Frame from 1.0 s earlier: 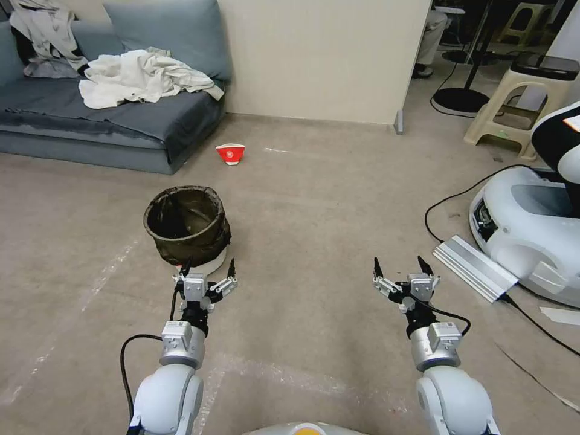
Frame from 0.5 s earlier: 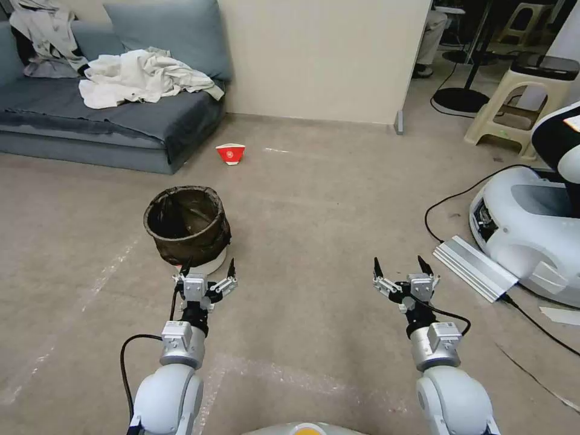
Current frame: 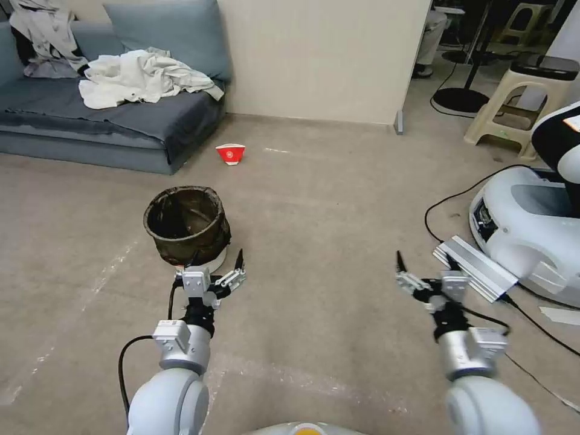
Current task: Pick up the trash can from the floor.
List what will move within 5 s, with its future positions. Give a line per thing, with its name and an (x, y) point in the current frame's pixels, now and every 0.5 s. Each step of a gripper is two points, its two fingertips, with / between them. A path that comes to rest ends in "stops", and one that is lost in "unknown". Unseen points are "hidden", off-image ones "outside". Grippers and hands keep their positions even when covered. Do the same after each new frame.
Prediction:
trash can with black liner: (188, 230) (188, 230) (198, 228) (234, 220) (263, 216) (278, 214) (280, 225) (279, 243) (277, 261) (277, 266) (276, 270)
robot's left gripper: (200, 250)/(243, 249) (193, 252)/(238, 248) (189, 254)/(234, 249) (188, 255)/(233, 249) (187, 255)/(233, 249) (183, 254)/(229, 248) (182, 254)/(228, 247) (181, 253)/(227, 247) (182, 255)/(227, 248) (191, 261)/(232, 253) (211, 268)/(245, 261)
robot's right gripper: (450, 249)/(402, 247) (491, 242)/(433, 237) (487, 236)/(432, 231) (484, 235)/(430, 230) (484, 235)/(429, 230) (482, 230)/(427, 228) (477, 231)/(423, 230) (475, 231)/(421, 230) (475, 231)/(421, 230) (472, 229)/(419, 230) (480, 230)/(425, 230)

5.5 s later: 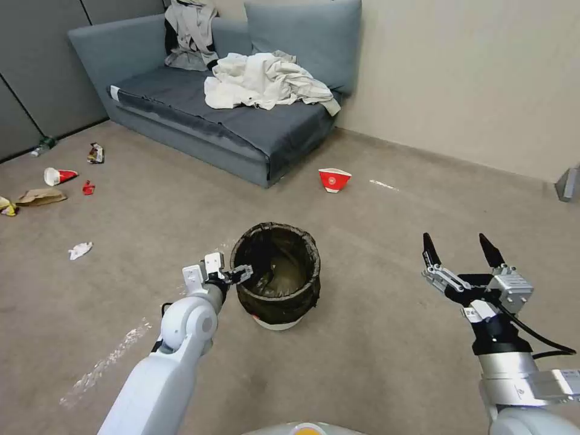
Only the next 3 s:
trash can with black liner: (275, 275) (275, 275) (275, 275) (277, 270) (278, 263) (279, 255) (279, 256)
robot's left gripper: (220, 269)/(251, 262) (228, 271)/(254, 264) (237, 268)/(246, 265) (240, 261)/(240, 260) (237, 252)/(238, 252) (233, 248)/(233, 248) (233, 248)/(233, 247)

